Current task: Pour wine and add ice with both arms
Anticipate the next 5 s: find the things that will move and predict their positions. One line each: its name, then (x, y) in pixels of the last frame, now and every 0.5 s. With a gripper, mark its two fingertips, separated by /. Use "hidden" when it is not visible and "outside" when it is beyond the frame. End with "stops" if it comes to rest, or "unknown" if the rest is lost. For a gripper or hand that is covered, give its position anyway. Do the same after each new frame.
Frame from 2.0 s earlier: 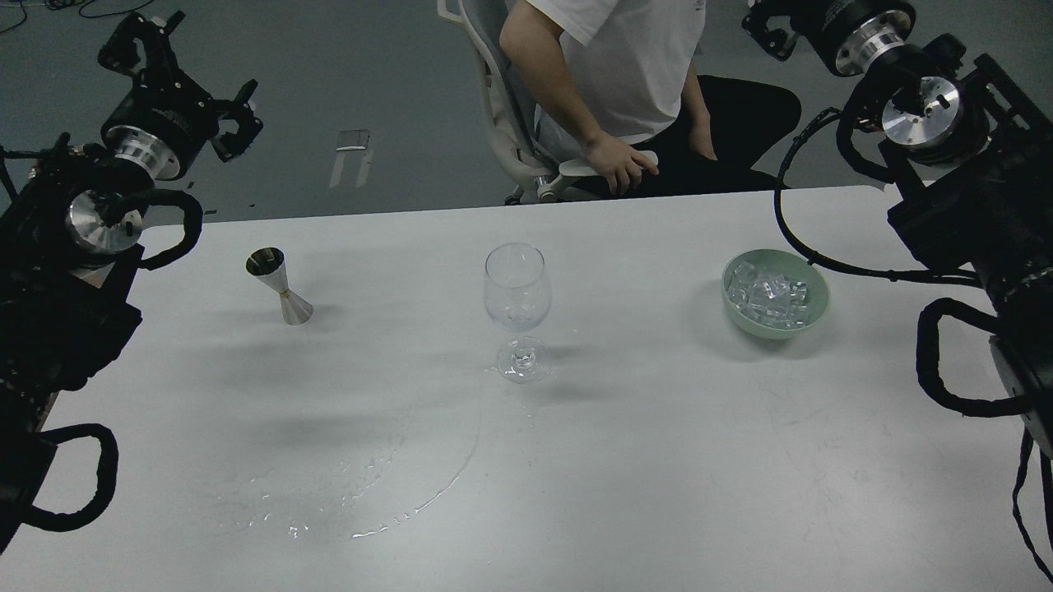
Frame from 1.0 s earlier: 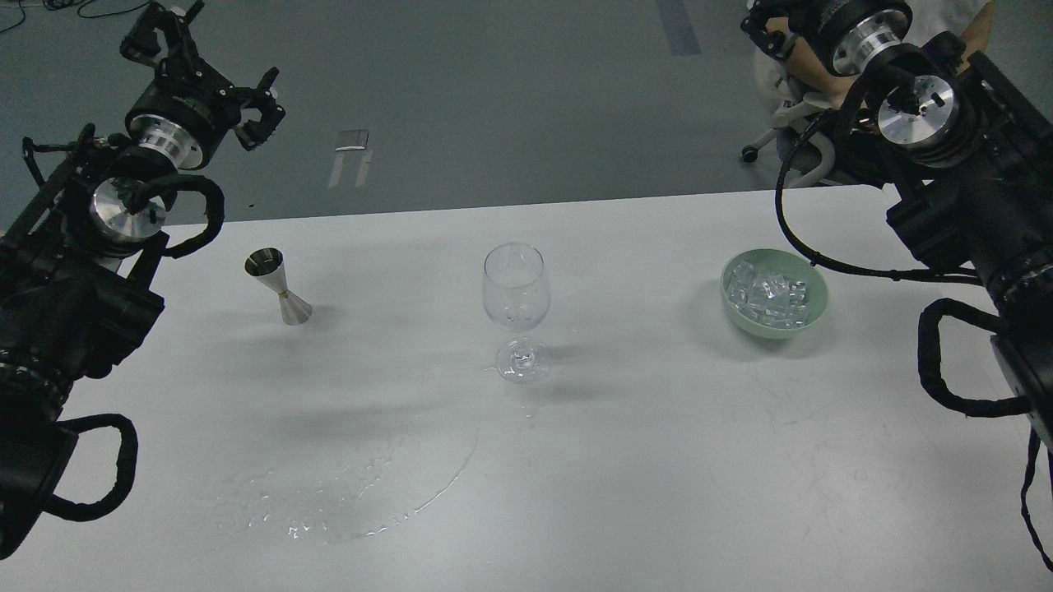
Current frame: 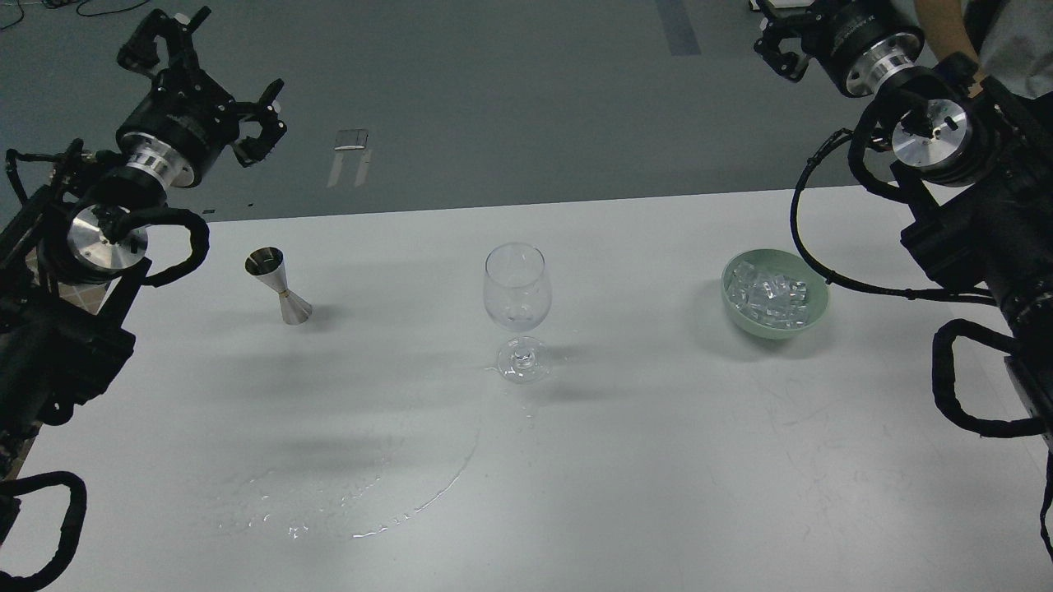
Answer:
steel jigger: (278, 286) (278, 286) (278, 286) (278, 286) (278, 286) (278, 286) (273, 285) (273, 285) (262, 286) (256, 286) (248, 263)
robot's left gripper: (200, 18)/(270, 83) (148, 141)/(226, 181) (174, 267)/(245, 283) (215, 315)/(279, 324) (229, 306)/(288, 313) (239, 292)/(295, 299) (235, 283)/(290, 288) (240, 283)/(290, 288) (231, 272)/(278, 276) (231, 270)/(267, 273) (239, 255)/(256, 256)
robot's right gripper: outside/(764, 2) outside/(806, 19) outside/(833, 31) outside/(844, 44) outside/(859, 41) outside/(870, 37) stops

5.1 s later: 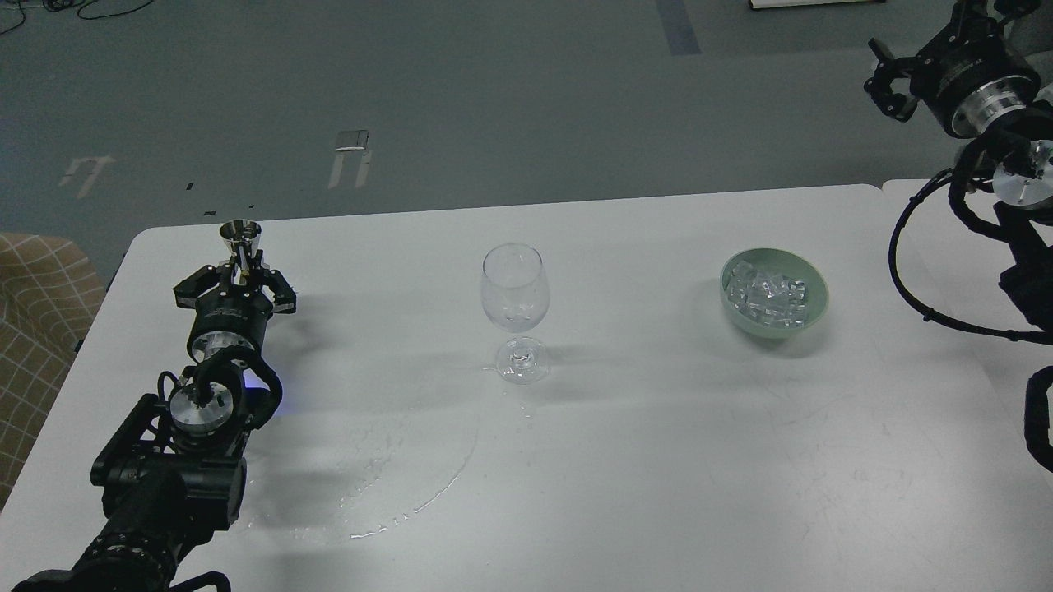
steel jigger: (247, 258) (240, 232) (283, 188) (308, 170) (332, 156) (363, 148) (420, 179) (428, 186) (435, 193) (455, 208) (458, 212)
robot's left gripper: (238, 251)/(256, 253) (237, 221)/(252, 222) (285, 185)/(299, 186) (333, 156)/(345, 159) (339, 153)/(341, 154) (372, 144)/(374, 144) (430, 175)/(431, 176) (435, 182)/(437, 183) (443, 180)/(445, 181) (465, 195)/(466, 196) (465, 197)/(466, 199)
robot's right gripper: outside/(877, 42) outside/(881, 40) outside/(889, 57) outside/(901, 52) outside/(899, 53) outside/(900, 54) outside/(912, 51) outside/(913, 43) outside/(912, 37) outside/(911, 29) outside/(913, 24)

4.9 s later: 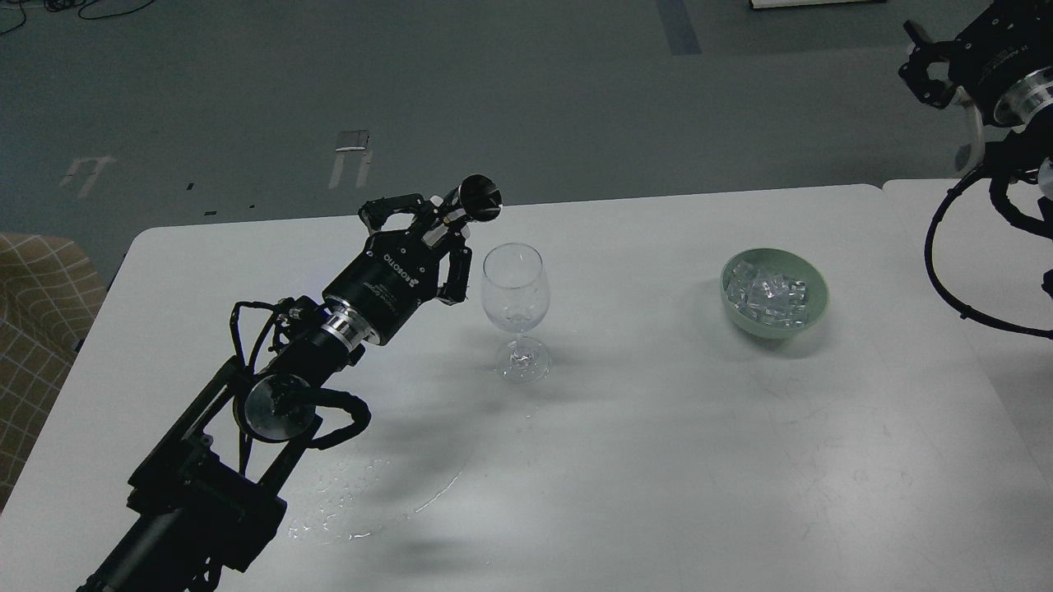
steel jigger: (457, 212) (463, 214) (465, 215) (464, 200) (461, 179) (451, 159) (455, 146) (374, 137) (243, 159) (187, 216) (226, 244)
robot's left gripper: (465, 197)/(466, 198) (470, 198)/(471, 199) (469, 199)/(470, 200) (465, 180)/(465, 182) (465, 152)/(465, 155) (449, 143)/(450, 145) (470, 120)/(470, 122) (354, 110)/(355, 111) (244, 147)/(249, 149) (184, 230)/(190, 230) (241, 246)/(247, 246)
robot's right gripper: outside/(913, 24) outside/(912, 23) outside/(918, 20) outside/(916, 3) outside outside outside outside outside/(982, 13) outside/(970, 41) outside/(976, 49)

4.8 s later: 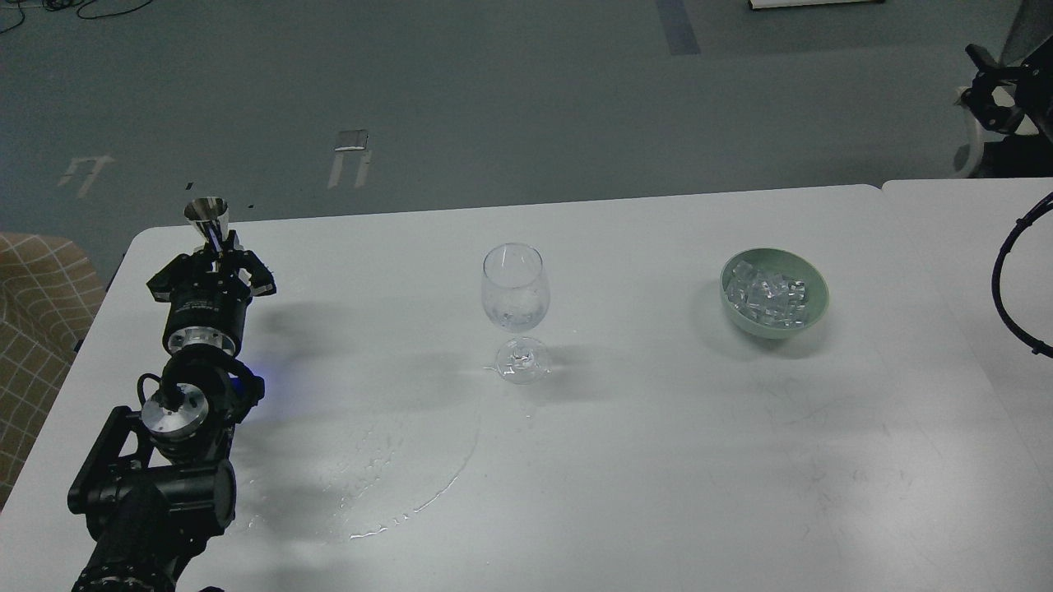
steel jigger: (214, 235) (247, 259) (266, 274) (267, 281) stops
robot's left gripper: (218, 234)/(224, 234) (258, 257)/(265, 257) (259, 271)/(278, 270) (251, 272)/(279, 271) (235, 263)/(296, 261) (216, 233)/(287, 233) (166, 124)/(249, 148) (152, 11)/(236, 69) (154, 5)/(240, 62) outside/(246, 57) outside/(246, 54)
robot's right gripper: outside/(975, 48) outside/(971, 54) outside/(973, 63) outside/(969, 64) outside/(972, 61) outside/(972, 61) outside/(1009, 33) outside outside (788, 118)/(847, 117) (765, 273)/(817, 255)

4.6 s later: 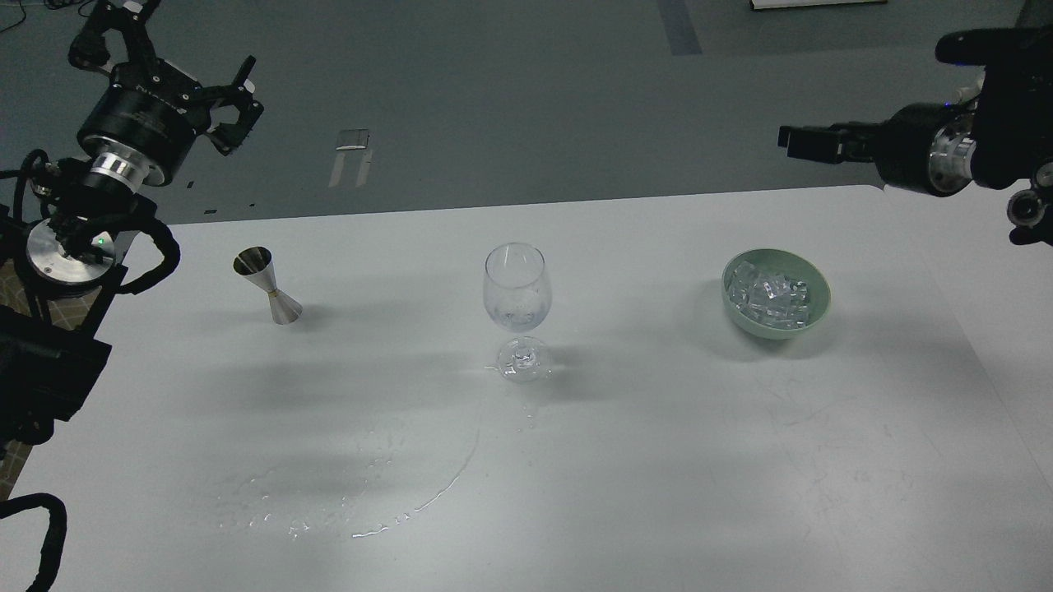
clear ice cube: (757, 291) (757, 291) (757, 291) (758, 290) (764, 280) (712, 185) (594, 165) (498, 195) (494, 224) (518, 311) (518, 311)
robot's left gripper: outside/(240, 52) outside/(248, 54) (172, 7)/(258, 62) (184, 22)/(268, 75) (186, 26)/(269, 79) (184, 25)/(268, 78) (174, 19)/(258, 74) (164, 17)/(250, 72) stops
robot's right gripper: (781, 176)/(837, 169) (762, 284)/(813, 265) (746, 297)/(783, 282) (756, 298)/(777, 290) (766, 292)/(779, 288) (701, 202)/(715, 196) (518, 195)/(532, 188) (474, 219)/(490, 210) (472, 231)/(501, 215) (465, 229)/(528, 195) outside

